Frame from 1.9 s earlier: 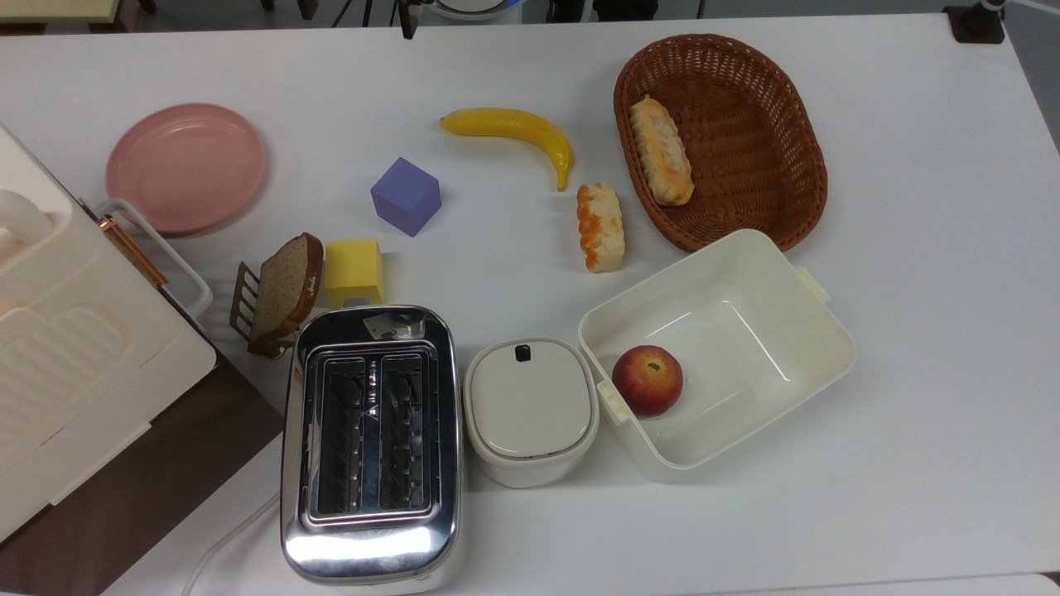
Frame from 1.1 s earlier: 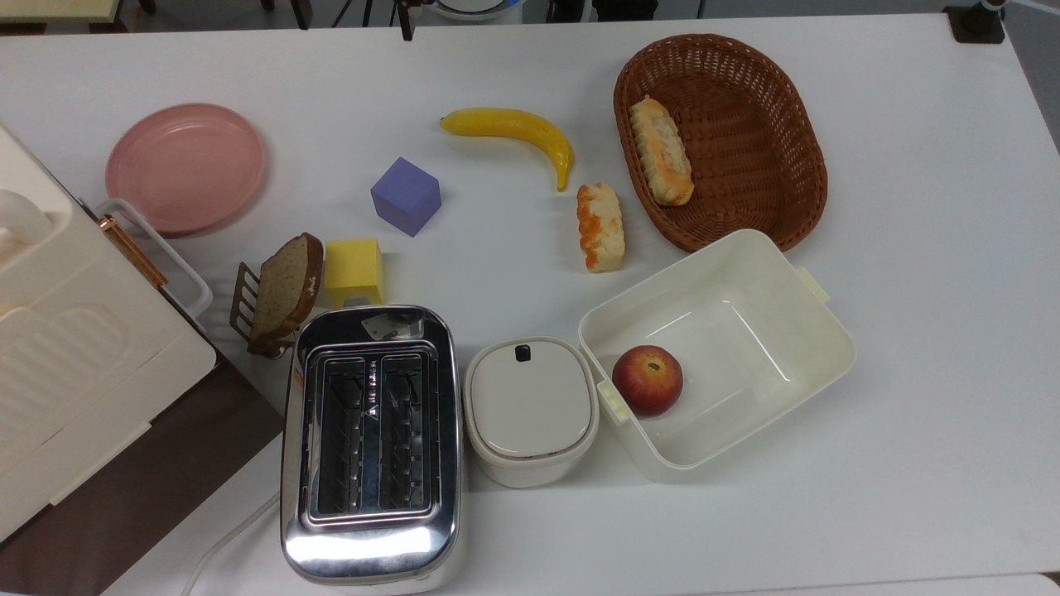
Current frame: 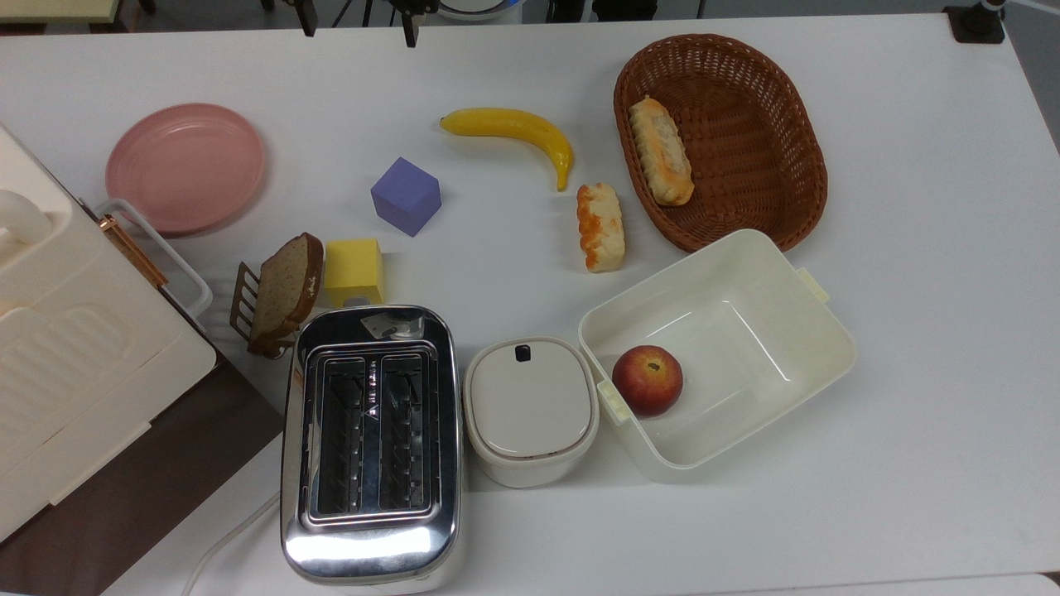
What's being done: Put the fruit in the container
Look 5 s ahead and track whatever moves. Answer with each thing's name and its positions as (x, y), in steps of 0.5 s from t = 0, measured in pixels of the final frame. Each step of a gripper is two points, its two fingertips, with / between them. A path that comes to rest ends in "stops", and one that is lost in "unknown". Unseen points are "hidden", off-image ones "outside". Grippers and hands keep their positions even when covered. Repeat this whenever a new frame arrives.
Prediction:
black two-finger gripper: (310, 33)/(412, 45) (341, 24)/(433, 49) (439, 20)/(502, 74) (498, 63)/(518, 107) (492, 58)/(512, 101) (492, 64)/(513, 107) (499, 84)/(510, 126) (504, 90)/(509, 131) (508, 99)/(512, 142) (508, 113)/(512, 154) (505, 121)/(507, 150)

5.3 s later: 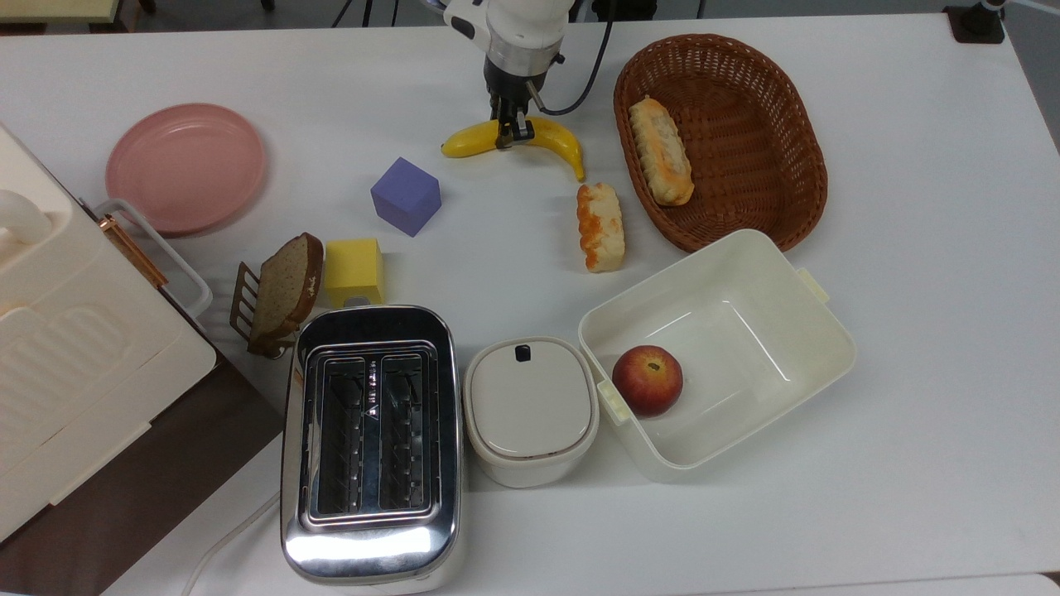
yellow banana: (517, 139) (512, 142) (483, 144) (499, 109) (567, 186) (646, 250) (673, 286) (675, 319) (685, 321) stops
black two-finger gripper: (503, 126)/(505, 147) (494, 130)/(498, 152) (453, 137)/(467, 160) (460, 118)/(485, 139) (523, 197)/(551, 213) (598, 265)/(629, 278) (625, 301)/(658, 314) (628, 316)/(674, 331) (615, 313)/(693, 338) (553, 241)/(645, 273) (436, 56)/(532, 89)

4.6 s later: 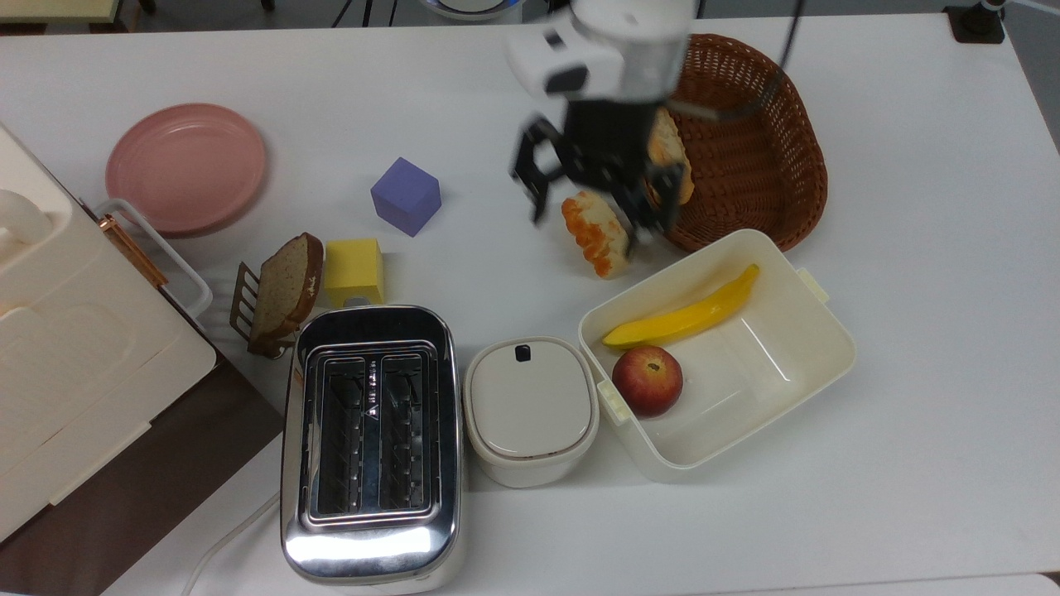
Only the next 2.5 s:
black two-finger gripper: (537, 222)/(629, 255) (411, 14)/(507, 47) (368, 0)/(463, 32) (350, 3)/(445, 35) stops

